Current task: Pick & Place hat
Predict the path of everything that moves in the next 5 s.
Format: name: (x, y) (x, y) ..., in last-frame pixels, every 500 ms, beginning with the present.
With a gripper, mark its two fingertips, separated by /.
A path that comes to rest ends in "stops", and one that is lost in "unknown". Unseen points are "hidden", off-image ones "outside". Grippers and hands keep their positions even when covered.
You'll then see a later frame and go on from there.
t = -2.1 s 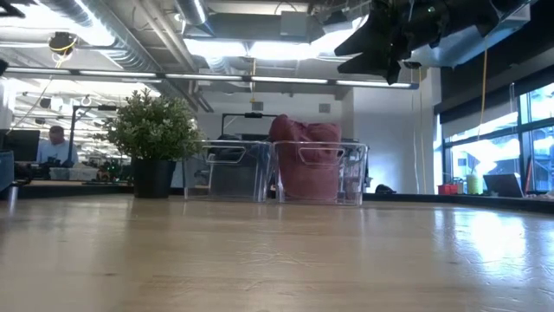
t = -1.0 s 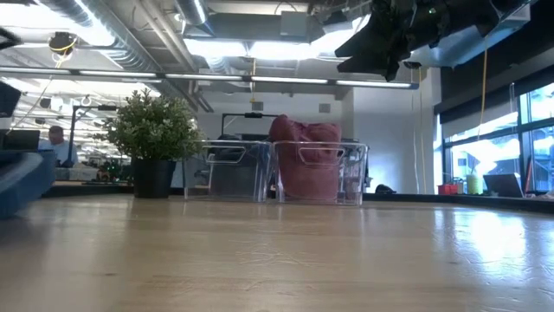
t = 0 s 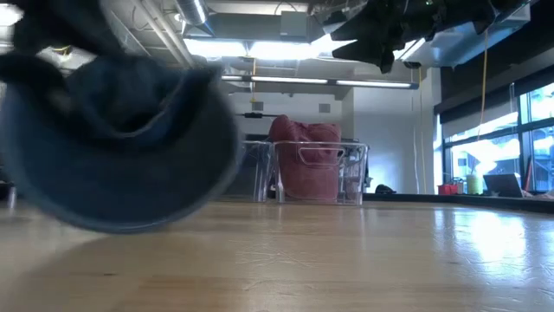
blue denim baseball cap: (119, 139) (258, 39) (229, 9) hidden hidden hidden hidden hidden hidden hidden (198, 9)
robot's left gripper: (123, 71)/(123, 71) outside outside outside outside outside outside outside outside outside outside
robot's right gripper: (330, 40)/(333, 55) (332, 26)/(331, 47) (329, 20)/(329, 40) outside outside/(314, 1) outside outside outside outside outside outside

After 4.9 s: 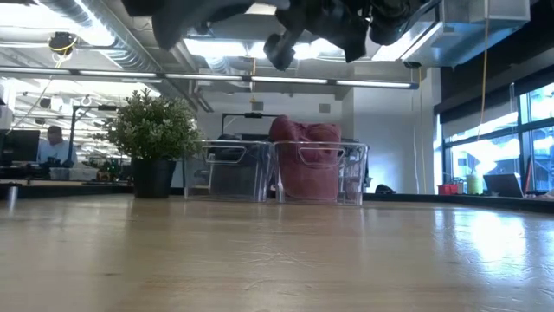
blue denim baseball cap: (197, 7) (202, 16) (204, 19) (204, 19) (204, 19) (204, 19) (204, 19) (205, 20) (207, 22) (208, 22) (211, 26)
robot's left gripper: outside (205, 8)/outside (210, 8)/outside outside outside outside (194, 0)/outside (193, 2)/outside (198, 17)/(192, 4) (200, 27)/(192, 8) (200, 24)/(193, 6)
robot's right gripper: outside outside outside outside outside outside outside outside (262, 0)/(262, 1) (261, 1)/(261, 1) (259, 5)/(258, 6)

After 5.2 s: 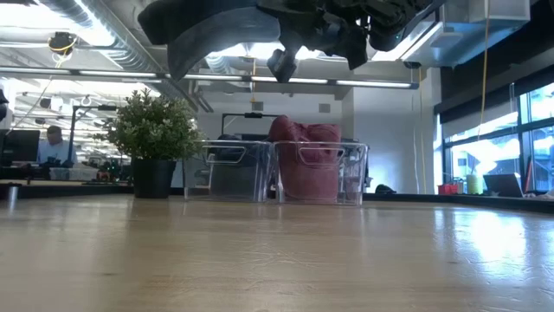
blue denim baseball cap: (212, 28) (217, 34) (231, 49) (234, 98) (232, 128) (240, 140) (241, 145) (241, 148) (241, 151) stops
robot's left gripper: (202, 20)/(197, 6) (207, 13)/(205, 9) (215, 5)/(213, 2) (231, 50)/(231, 50) (238, 77)/(237, 79) (258, 92)/(256, 94) (257, 98)/(256, 100) (252, 103)/(250, 106) (252, 101)/(249, 106) (249, 57)/(251, 54) (218, 30)/(217, 21)
robot's right gripper: (259, 9)/(259, 9) (260, 6)/(259, 10) (279, 7)/(269, 31) (307, 32)/(311, 46) (327, 54)/(335, 64) (328, 54)/(335, 64) (332, 60)/(340, 70) (332, 60)/(340, 70) (332, 60)/(340, 70) (326, 43)/(329, 56) (380, 10)/(373, 29)

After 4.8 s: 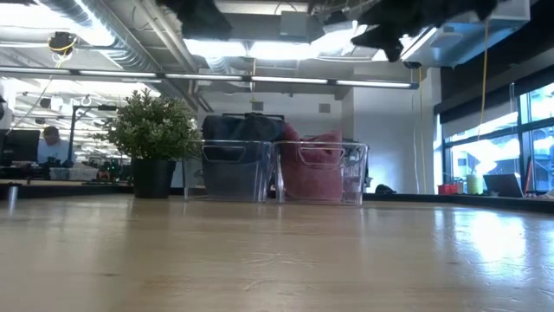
robot's left gripper: (231, 39)/(234, 33) (197, 36)/(194, 24) (177, 37)/(173, 24) (166, 52)/(163, 39) (155, 68)/(155, 57) (152, 83)/(155, 75) (154, 91)/(157, 84) (155, 97)/(157, 89) stops
robot's right gripper: (354, 26)/(351, 44) (401, 29)/(394, 46) (423, 18)/(411, 38) outside/(426, 20) outside/(438, 20) (444, 16)/(433, 34) (438, 30)/(428, 48) (427, 75)/(420, 90) (426, 86)/(420, 100) stops

